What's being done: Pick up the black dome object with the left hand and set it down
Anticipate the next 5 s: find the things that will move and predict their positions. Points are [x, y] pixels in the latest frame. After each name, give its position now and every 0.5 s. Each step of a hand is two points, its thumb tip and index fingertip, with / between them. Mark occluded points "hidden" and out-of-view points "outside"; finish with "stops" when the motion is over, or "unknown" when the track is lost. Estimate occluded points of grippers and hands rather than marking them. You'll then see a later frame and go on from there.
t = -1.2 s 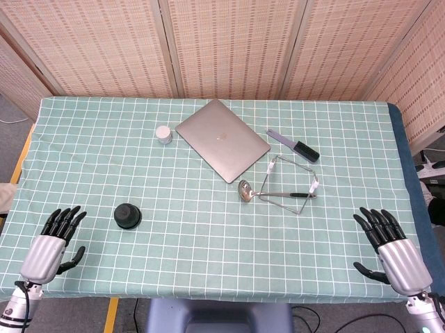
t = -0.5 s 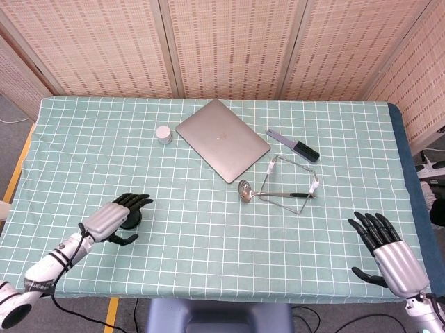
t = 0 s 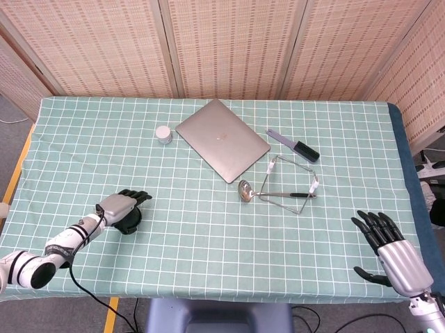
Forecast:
black dome cup: [127, 215] [127, 215] [123, 216] [118, 216] [118, 211] [129, 184] [138, 201] [117, 218] [103, 220] [114, 221] [116, 219]
black round dice tray: [129, 217] [128, 217] [125, 217] [120, 217] [120, 213] [140, 184] [149, 202] [120, 220] [104, 222] [116, 222] [118, 219]
left robot hand: [135, 230]/[152, 197] [130, 234]/[145, 204] [120, 232]/[137, 206] [117, 230]/[132, 205] [117, 225]/[131, 201] [135, 193]/[137, 169] [140, 208]/[149, 187] [118, 231]/[132, 208] [104, 235]/[117, 207] [115, 236]/[130, 206] [114, 233]/[131, 198]

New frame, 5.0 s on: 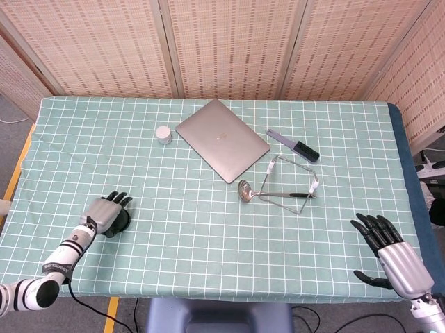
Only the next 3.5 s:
black dome cup: [116, 219] [115, 215] [118, 213] [121, 213] [122, 213] [122, 211] [118, 203] [102, 200]
black round dice tray: [118, 219] [117, 216] [120, 213] [123, 214] [124, 214] stops
left robot hand: [114, 233]/[131, 198] [109, 231]/[123, 201] [112, 228]/[124, 200] [114, 227]/[126, 199] [115, 227]/[129, 198] [114, 224]/[127, 196] [113, 215]/[123, 188] [99, 212]/[105, 186]

